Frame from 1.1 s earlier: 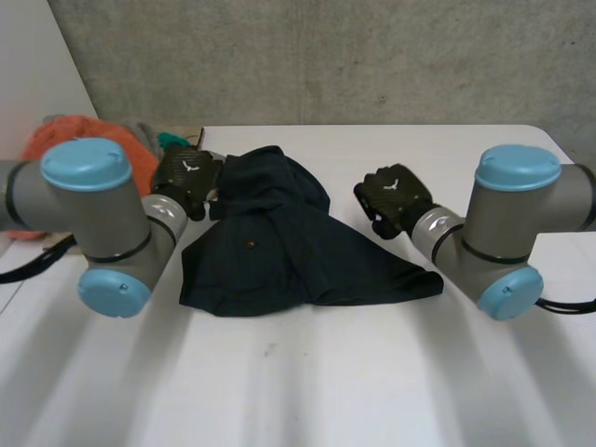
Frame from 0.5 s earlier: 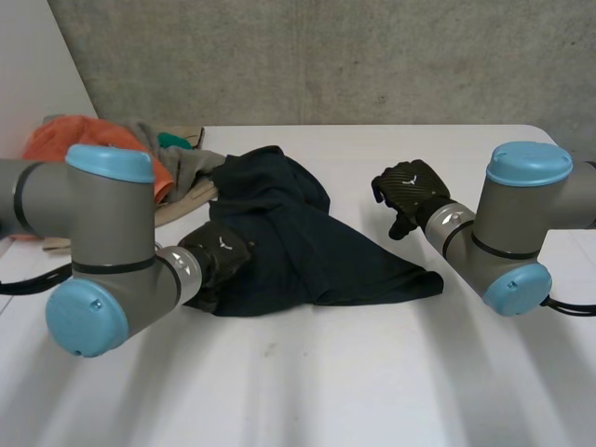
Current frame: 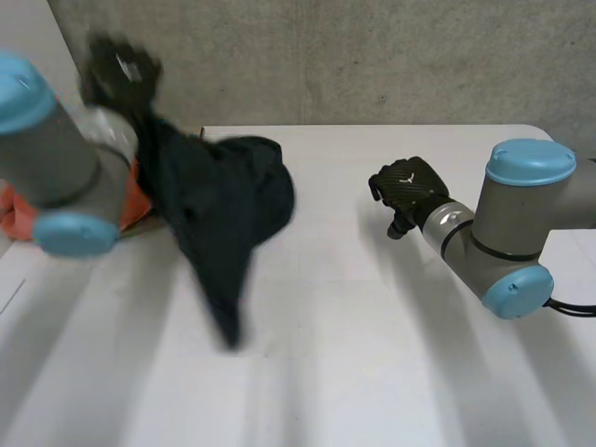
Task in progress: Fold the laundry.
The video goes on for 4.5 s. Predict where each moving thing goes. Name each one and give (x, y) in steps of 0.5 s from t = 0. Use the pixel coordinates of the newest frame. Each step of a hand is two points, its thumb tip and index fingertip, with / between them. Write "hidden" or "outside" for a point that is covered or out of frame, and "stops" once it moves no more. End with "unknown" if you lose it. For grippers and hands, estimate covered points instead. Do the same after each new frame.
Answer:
dark navy shorts: (217, 203) (238, 223) (237, 237) (243, 231) (260, 217) (277, 203) (285, 204) (287, 216) (282, 220) (288, 219)
left black-gloved robot hand: (143, 109)/(154, 82) (302, 169)/(323, 130) (235, 248)/(272, 166) (130, 220)/(151, 143) (137, 151)/(154, 97) (144, 82)/(157, 50) (165, 120)/(180, 97) (194, 231)/(215, 205) (189, 272)/(211, 246) (184, 283)/(204, 257)
right black-gloved robot hand: (393, 234)/(376, 197) (417, 221)/(403, 183) (393, 242)/(360, 187) (361, 236)/(310, 175) (393, 162)/(355, 116) (425, 87)/(399, 57) (423, 128)/(404, 100) (400, 244)/(383, 211) (402, 261)/(384, 226) (419, 260)/(395, 226)

